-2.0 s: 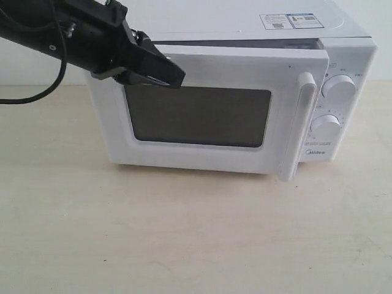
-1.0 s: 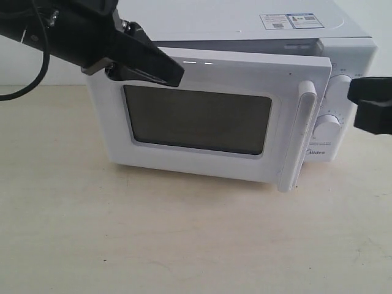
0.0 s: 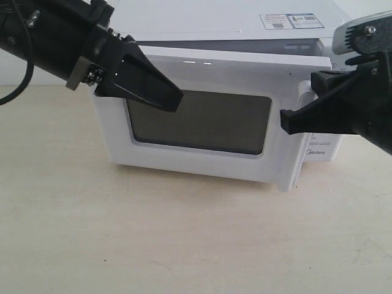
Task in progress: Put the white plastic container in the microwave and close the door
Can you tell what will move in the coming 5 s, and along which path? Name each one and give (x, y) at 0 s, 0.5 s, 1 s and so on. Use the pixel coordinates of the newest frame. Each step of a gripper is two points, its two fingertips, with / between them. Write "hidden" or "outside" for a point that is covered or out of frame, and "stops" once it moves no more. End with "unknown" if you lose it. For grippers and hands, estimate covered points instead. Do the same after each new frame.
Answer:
white microwave door: (207, 115) (207, 114) (206, 112) (205, 109) (203, 106) stops
robot's left gripper: (183, 104)/(184, 105) (183, 105)/(184, 106) (186, 101)/(187, 101) (187, 99)/(188, 99) (187, 99)/(188, 99) (186, 97)/(188, 97) (159, 88)/(161, 89) (48, 85)/(49, 87) outside stops
robot's right gripper: (316, 76)/(318, 76) (318, 76)/(320, 76) (325, 63)/(327, 63) (315, 59)/(317, 59) (312, 52)/(314, 52) (317, 53)/(319, 53) (341, 22)/(343, 22) outside outside stops

